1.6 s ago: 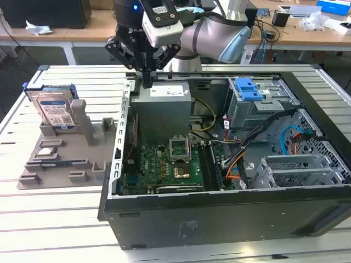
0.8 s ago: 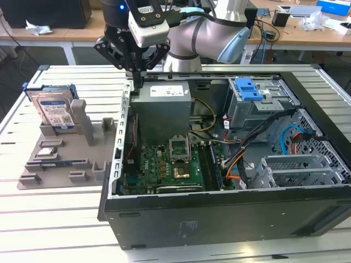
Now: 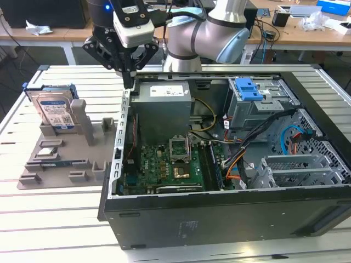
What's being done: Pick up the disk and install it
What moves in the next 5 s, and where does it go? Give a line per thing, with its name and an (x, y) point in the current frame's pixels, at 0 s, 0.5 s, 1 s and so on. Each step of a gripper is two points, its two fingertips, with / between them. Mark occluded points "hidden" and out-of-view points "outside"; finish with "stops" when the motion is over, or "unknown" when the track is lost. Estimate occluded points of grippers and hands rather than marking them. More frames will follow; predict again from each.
black robot gripper: (127, 88)/(130, 88) (123, 88)/(125, 88) (118, 88)/(121, 88) (114, 88)/(116, 88) (110, 88)/(113, 88) (106, 89)/(109, 88) (103, 89)/(106, 88) (102, 89)/(104, 88) (99, 89)/(102, 88) (96, 89)/(99, 88) (93, 89)/(96, 89)

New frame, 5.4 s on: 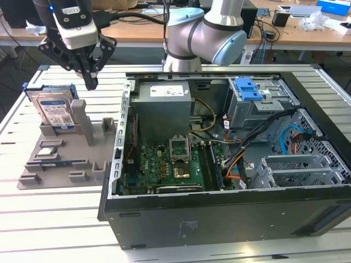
black robot gripper: (90, 89)/(93, 89) (86, 89)/(89, 89) (82, 90)/(84, 89) (77, 90)/(80, 89) (73, 90)/(75, 89) (69, 90)/(72, 89) (66, 90)/(69, 89) (64, 90)/(66, 89) (61, 90)/(64, 89) (58, 90)/(61, 90) (56, 90)/(59, 90)

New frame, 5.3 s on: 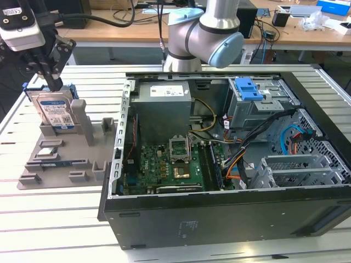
black robot gripper: (54, 90)/(57, 90) (52, 90)/(55, 90) (50, 90)/(52, 90) (47, 90)/(50, 90) (45, 90)/(47, 90) (42, 90)/(45, 90) (40, 90)/(43, 90) (38, 91)/(41, 90) (36, 91)/(39, 90) (33, 91)/(36, 90) (32, 90)/(34, 90)

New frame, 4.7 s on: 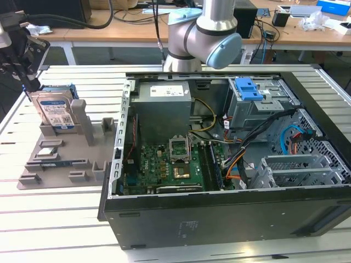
black robot gripper: (32, 91)/(35, 90) (31, 90)/(34, 89) (29, 89)/(32, 88) (27, 88)/(30, 87) (24, 88)/(27, 87) stops

